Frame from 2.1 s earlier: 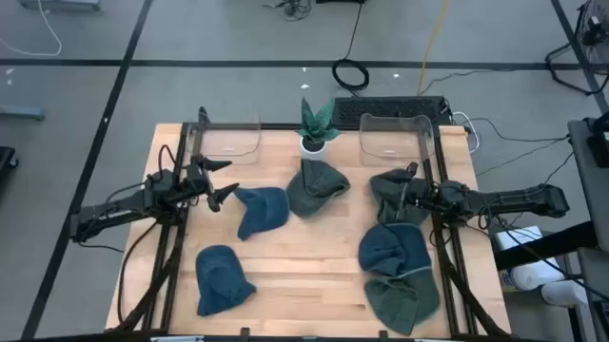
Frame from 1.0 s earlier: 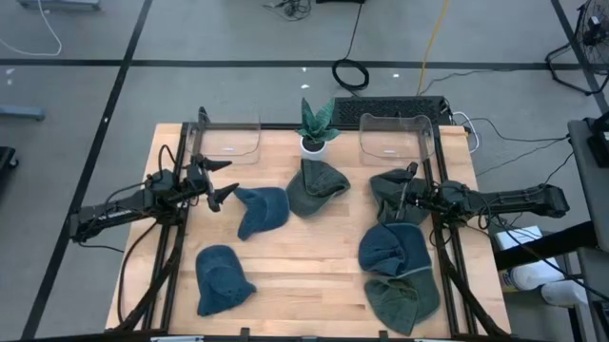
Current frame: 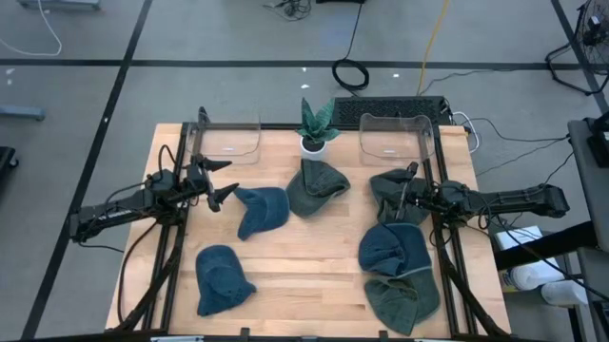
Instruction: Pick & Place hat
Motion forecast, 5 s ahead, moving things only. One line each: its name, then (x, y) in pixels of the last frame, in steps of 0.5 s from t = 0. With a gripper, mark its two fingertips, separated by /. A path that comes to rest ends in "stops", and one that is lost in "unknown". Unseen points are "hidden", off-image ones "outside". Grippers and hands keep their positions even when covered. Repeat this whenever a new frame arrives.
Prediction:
robot's right gripper: (374, 193)/(377, 180) (373, 194)/(377, 181) (373, 196)/(377, 181) (375, 191)/(380, 174) (383, 179)/(388, 161) (396, 165)/(401, 145) (390, 158)/(395, 136) (390, 183)/(391, 162) (400, 214)/(398, 193) (412, 248)/(408, 227) (422, 272)/(417, 249)

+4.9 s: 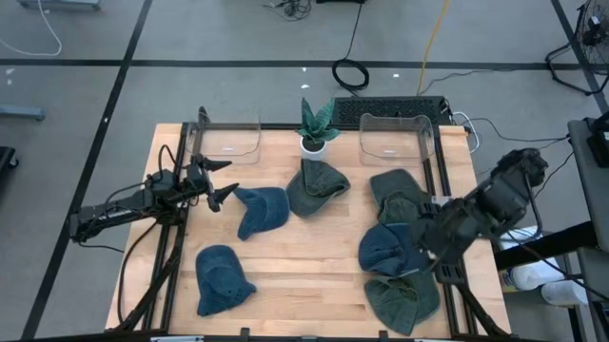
robot's right gripper: (421, 270)/(416, 247) (422, 270)/(418, 248) (427, 266)/(424, 245) (428, 267)/(425, 246) (422, 274)/(419, 254) (418, 281)/(414, 262) (413, 285)/(409, 266) (416, 286)/(412, 267) (419, 286)/(415, 269) (423, 282)/(422, 282) (423, 280)/(423, 280)

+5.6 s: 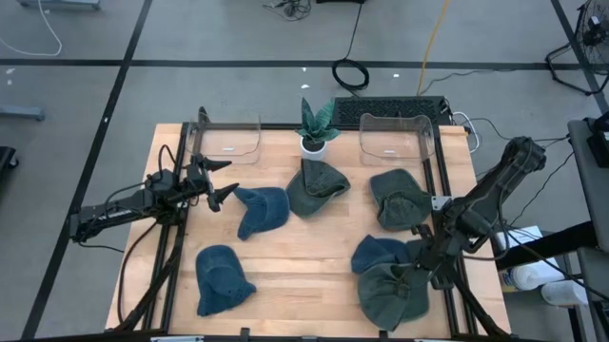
green baseball cap: (393, 294) (391, 294) (389, 293) (387, 292) (388, 291) (387, 294) (385, 301) (390, 311) (361, 306) (336, 256) (316, 212)
blue baseball cap: (385, 258) (386, 254) (387, 249) stops
robot's right gripper: (416, 270)/(416, 270) (417, 264)/(417, 264) (411, 264)/(411, 264) (409, 273)/(408, 271) (412, 277)/(410, 269) (406, 282)/(404, 276) (404, 287)/(403, 282) (404, 285)/(404, 285) (381, 273)/(381, 273) (367, 228)/(367, 228) (352, 205)/(352, 205)

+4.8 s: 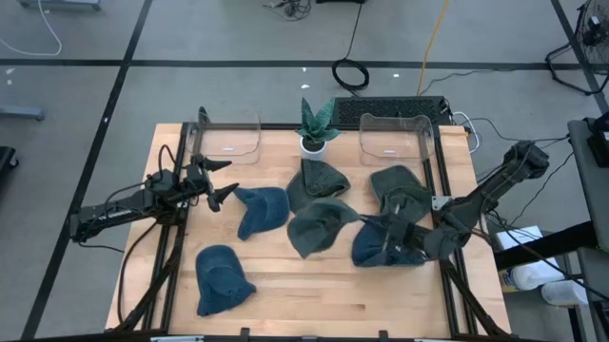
green baseball cap: (322, 226) (308, 191) (299, 166) (288, 156) (284, 152) (279, 147) (269, 140) (259, 144) (251, 152) stops
robot's left gripper: (232, 163)/(239, 184) (232, 162)/(239, 184) (232, 163)/(238, 183) (232, 162)/(238, 182) (233, 165)/(237, 181) (232, 168)/(228, 187) (220, 165)/(207, 182) (226, 164)/(212, 175) (235, 166)/(219, 173) (236, 168)/(218, 174) (233, 163)/(215, 167)
robot's right gripper: (359, 217)/(359, 217) (343, 186)/(343, 186) (335, 160)/(335, 160) (326, 151)/(326, 151) (322, 151)/(322, 151) (321, 145)/(321, 145) (301, 138)/(301, 138) (288, 140)/(288, 140) (282, 148)/(282, 148) stops

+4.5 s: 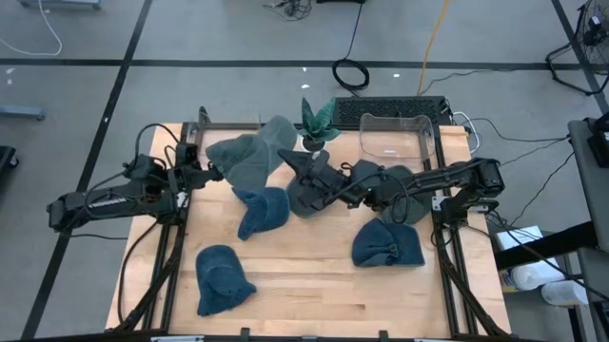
green baseball cap: (251, 154) (253, 152) (253, 151) (252, 152) (247, 161) (240, 168) (229, 161) (222, 143) (215, 124) (215, 119) (219, 122)
robot's left gripper: (236, 168)/(218, 174) (233, 163)/(215, 167) (229, 163)/(220, 165) (225, 166)/(224, 166) (219, 158)/(219, 159) (218, 149)/(218, 151) (224, 142)/(224, 144) (214, 114)/(215, 115) (199, 101)/(201, 101) (202, 98)/(203, 98) (213, 104)/(214, 103)
robot's right gripper: (279, 151)/(279, 151) (279, 148)/(279, 148) (280, 147)/(280, 147) (279, 149)/(279, 149) (280, 156)/(281, 154) (278, 181)/(280, 176) (279, 205)/(280, 200) (281, 213)/(282, 208) (282, 213)/(283, 209) (286, 211)/(287, 208) (295, 212)/(295, 211)

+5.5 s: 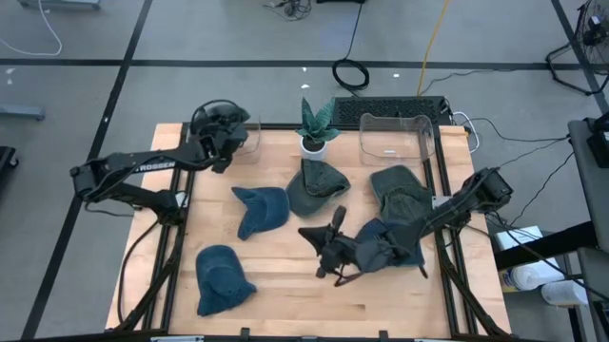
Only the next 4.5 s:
green baseball cap: (224, 125) (228, 127) (232, 129) (236, 131) (238, 131) stops
robot's left gripper: (213, 109)/(214, 109) (219, 115)/(220, 114) (228, 117)/(237, 110) (244, 116)/(258, 107) (251, 114)/(265, 107) (248, 114)/(266, 110) (265, 113)/(278, 111) (276, 118)/(288, 127) (266, 118)/(271, 120) (262, 127)/(262, 127)
robot's right gripper: (299, 231)/(299, 230) (303, 244)/(303, 244) stops

